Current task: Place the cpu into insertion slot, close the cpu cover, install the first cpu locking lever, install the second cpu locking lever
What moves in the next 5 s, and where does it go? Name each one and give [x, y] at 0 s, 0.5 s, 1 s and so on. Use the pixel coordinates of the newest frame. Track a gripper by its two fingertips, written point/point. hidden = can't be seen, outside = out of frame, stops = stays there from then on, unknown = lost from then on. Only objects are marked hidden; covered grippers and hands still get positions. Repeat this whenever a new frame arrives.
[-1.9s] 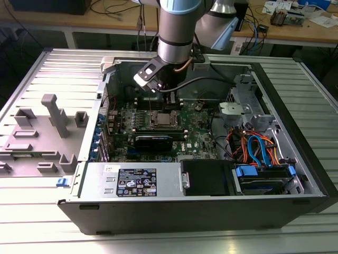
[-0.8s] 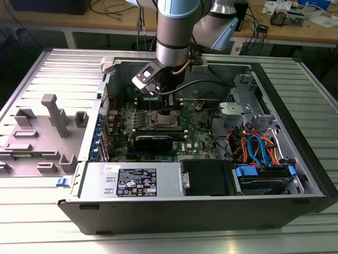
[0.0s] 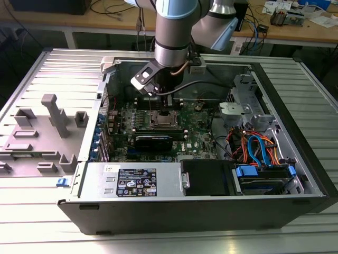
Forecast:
gripper: [164, 115]/[164, 115] [163, 116]/[163, 115] [163, 116]/[163, 116] [161, 117]/[161, 116] [159, 117]/[159, 117] [157, 117]/[157, 117] [156, 118]/[156, 118] [155, 118]/[155, 118] [155, 118]/[155, 118] [155, 117]/[155, 117] [161, 117]/[161, 117]

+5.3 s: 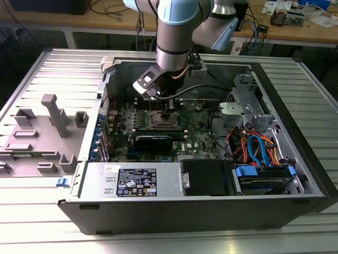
gripper: [165, 117]/[165, 117] [166, 117]/[166, 117] [166, 117]/[166, 117] [166, 117]/[166, 117] [166, 116]/[166, 116] [166, 113]/[166, 113] [167, 110]/[167, 110] [167, 107]/[167, 107] stops

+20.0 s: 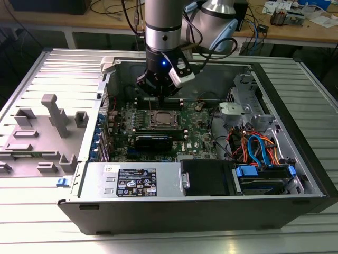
gripper: [161, 106]/[161, 106] [156, 106]/[156, 106] [153, 106]/[153, 106] [152, 106]/[152, 106] [152, 106]/[151, 106] [152, 106]/[151, 106] [148, 106]/[148, 106] [147, 106]/[147, 106] [147, 105]/[146, 105] [146, 103]/[146, 103] [145, 102]/[145, 102]

